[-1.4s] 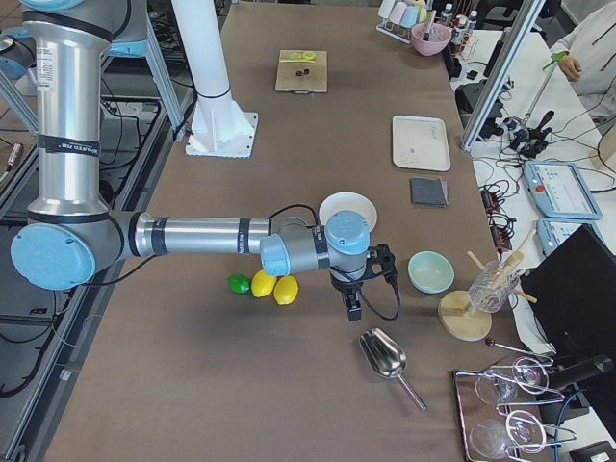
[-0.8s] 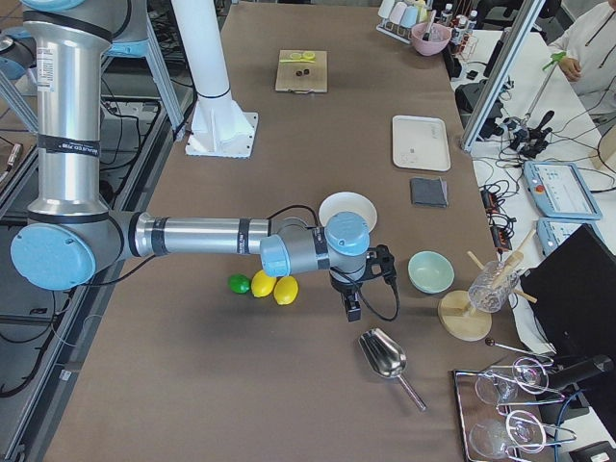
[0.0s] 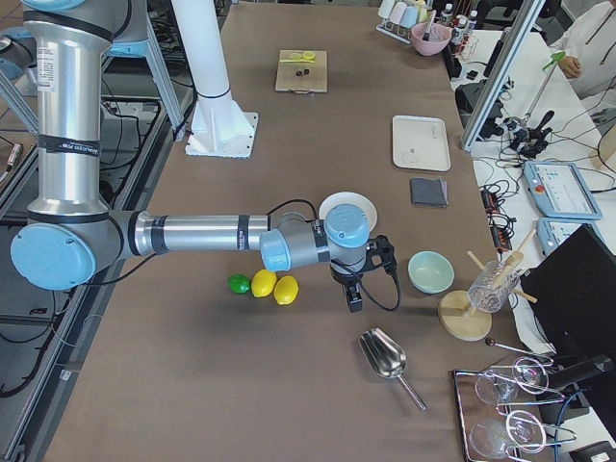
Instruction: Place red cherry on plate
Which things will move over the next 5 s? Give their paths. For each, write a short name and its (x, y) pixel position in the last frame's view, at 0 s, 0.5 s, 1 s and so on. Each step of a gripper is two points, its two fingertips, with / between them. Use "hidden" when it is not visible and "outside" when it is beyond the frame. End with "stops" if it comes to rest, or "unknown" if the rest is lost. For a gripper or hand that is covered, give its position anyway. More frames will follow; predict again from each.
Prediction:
robot's right gripper: (343, 274)/(352, 305) (338, 274)/(347, 306) (334, 274)/(343, 305) (331, 269)/(339, 301) (331, 268)/(340, 299) (332, 265)/(341, 295) (339, 260)/(348, 289) (353, 231)/(360, 258) (353, 221)/(357, 238) (350, 232)/(351, 238) (357, 225)/(359, 232)

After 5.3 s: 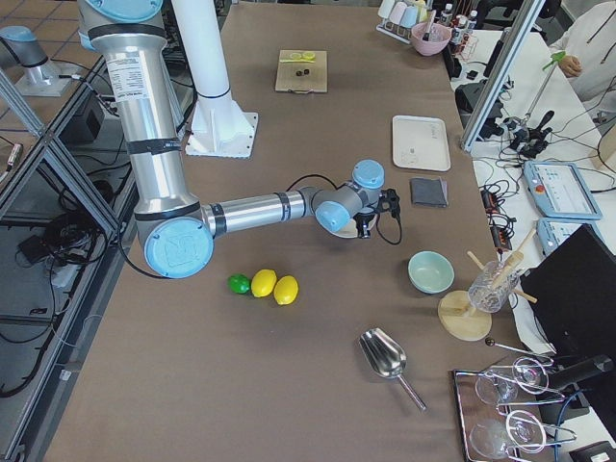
round white plate: (347, 215) (347, 214) (347, 214) (345, 207) (338, 183) (331, 158) (326, 143) (322, 137) stops
robot's left gripper: outside outside outside outside (338, 2)/(336, 9) (328, 37)/(329, 44) (314, 53)/(316, 60) (310, 58)/(312, 66) (308, 62)/(310, 68) (306, 65)/(307, 71) (306, 67)/(306, 71)
robot's right gripper: (358, 228)/(360, 236) (355, 234)/(356, 243) (353, 234)/(355, 242) (352, 234)/(352, 235) (351, 205)/(352, 206) (337, 169)/(337, 170) (325, 155)/(325, 156) (320, 152)/(320, 153) (321, 149)/(320, 155) (325, 142)/(323, 161) (326, 143)/(324, 163)

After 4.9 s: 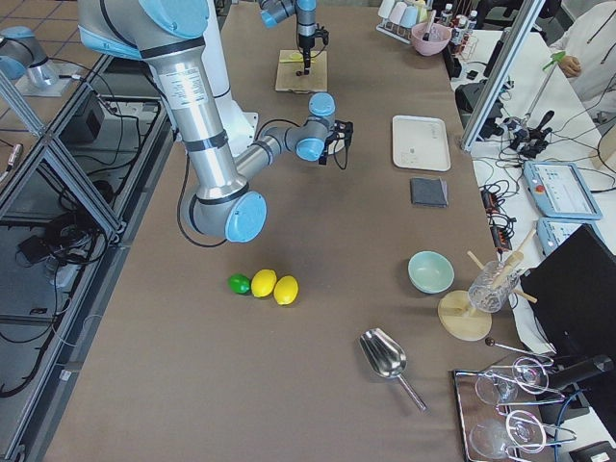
dark red cherry: (306, 71) (307, 71) (312, 80) (321, 103) (329, 124) (327, 133) stops
dark red cherry: (299, 73) (300, 73) (304, 81) (312, 105) (319, 126) (319, 137) stops
robot's left gripper: (306, 67)/(306, 71) (306, 69)/(307, 70) (313, 76)/(313, 77) (325, 99)/(326, 101) (329, 123)/(329, 125) (328, 119)/(331, 125) (341, 75)/(338, 84) (359, 18)/(353, 27) outside outside outside
robot's right gripper: (326, 143)/(324, 163) (327, 143)/(325, 163) (336, 145)/(333, 165) (346, 156)/(343, 178) (345, 183)/(344, 206) (344, 187)/(345, 212) (352, 201)/(354, 227) (359, 229)/(365, 257) (362, 244)/(368, 272) (364, 250)/(371, 279) (368, 260)/(374, 290)

